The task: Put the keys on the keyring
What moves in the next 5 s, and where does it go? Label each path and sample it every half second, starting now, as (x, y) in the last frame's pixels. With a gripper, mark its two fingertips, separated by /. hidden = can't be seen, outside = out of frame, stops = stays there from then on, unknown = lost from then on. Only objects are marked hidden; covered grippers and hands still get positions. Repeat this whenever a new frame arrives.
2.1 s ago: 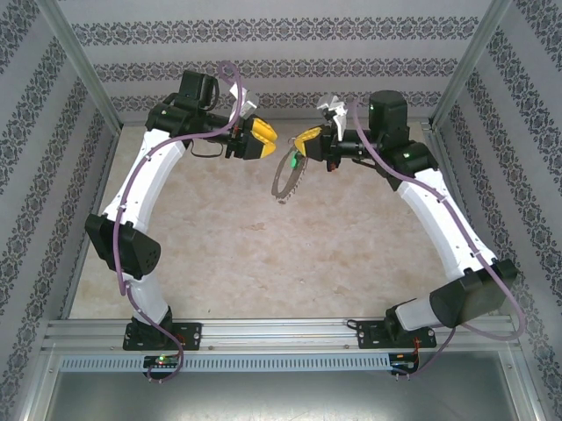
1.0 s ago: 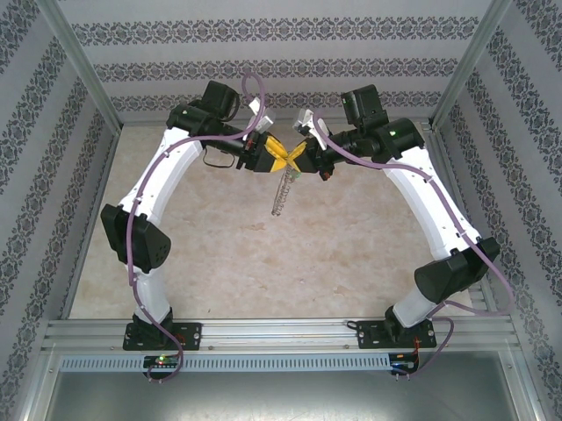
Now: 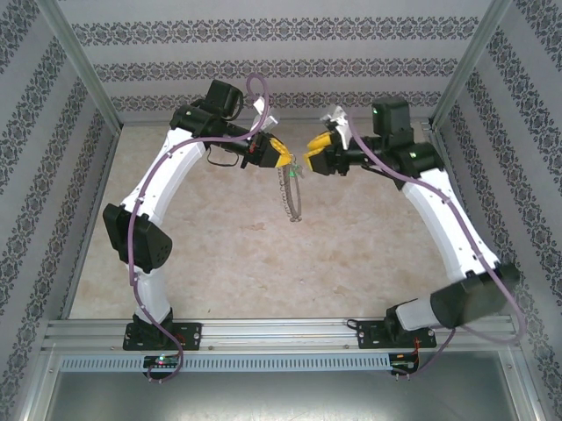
metal keyring plate with small rings: (291, 189) (289, 184) (290, 182) (288, 182) (291, 180) (286, 177) (282, 178) (284, 180) (289, 180) stops
key with green tag: (294, 173) (297, 172) (297, 167) (296, 164) (295, 165) (296, 164) (298, 161) (301, 156) (304, 151) stops
robot's right gripper: (303, 158)/(308, 149) (305, 171)/(312, 162) (292, 174)/(298, 166) (290, 173)/(290, 173) (281, 174)/(282, 173) (291, 174)/(291, 173) (291, 172)/(291, 171) (297, 165)/(298, 165) (300, 160)/(301, 159) stops

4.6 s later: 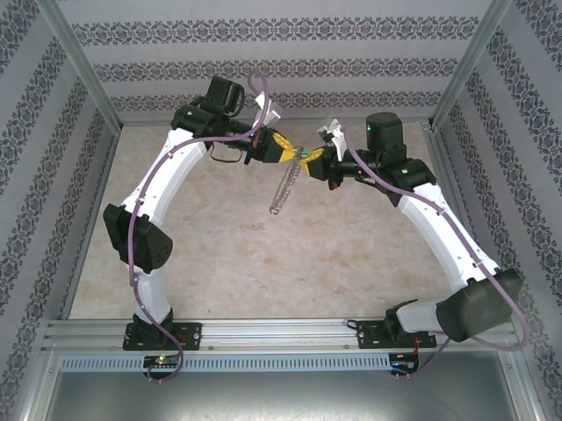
metal keyring plate with small rings: (286, 181) (291, 178) (288, 180) (290, 178) (297, 180) (301, 176) (297, 167) (292, 167) (285, 180) (277, 194) (277, 198)
key with green tag: (305, 154) (304, 148) (304, 152) (305, 153) (307, 153) (308, 152) (307, 148) (303, 158) (294, 196) (284, 221) (276, 231)
robot's left gripper: (294, 155)/(294, 155) (294, 154)/(294, 154) (294, 154)/(294, 154) (296, 155)/(295, 156) (295, 151)/(296, 157) (260, 136)/(267, 146) (232, 131)/(246, 139) (231, 133)/(246, 140) (233, 134)/(247, 141) (234, 142)/(249, 147) (231, 165)/(247, 161)
robot's right gripper: (301, 164)/(302, 163) (300, 158)/(301, 157) (300, 164)/(301, 164) (302, 161)/(302, 160) (304, 162)/(304, 161) (307, 165)/(308, 164) (304, 168)/(305, 168) (303, 145)/(304, 145) (291, 197)/(291, 197) (280, 220)/(281, 220) (273, 232)/(274, 232)

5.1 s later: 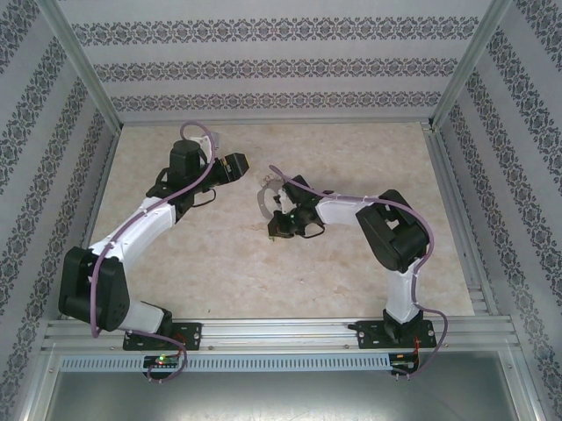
robot's left gripper: (232, 165)/(247, 161) (233, 165)/(248, 159) (233, 164)/(248, 159) (235, 176)/(251, 171) (235, 177)/(251, 172) (234, 177)/(251, 172) (235, 178)/(251, 173) (244, 201)/(267, 195) (252, 217)/(277, 214) (219, 185)/(249, 188) (165, 191)/(198, 191)
robot's right gripper: (270, 235)/(271, 235) (259, 236)/(268, 237) (265, 219)/(276, 219) (285, 217)/(296, 220) (268, 205)/(277, 208) (261, 231)/(266, 232) (278, 229)/(285, 230) (322, 189)/(334, 192) (345, 180)/(368, 186) (376, 185)/(406, 195) (380, 191)/(412, 198)

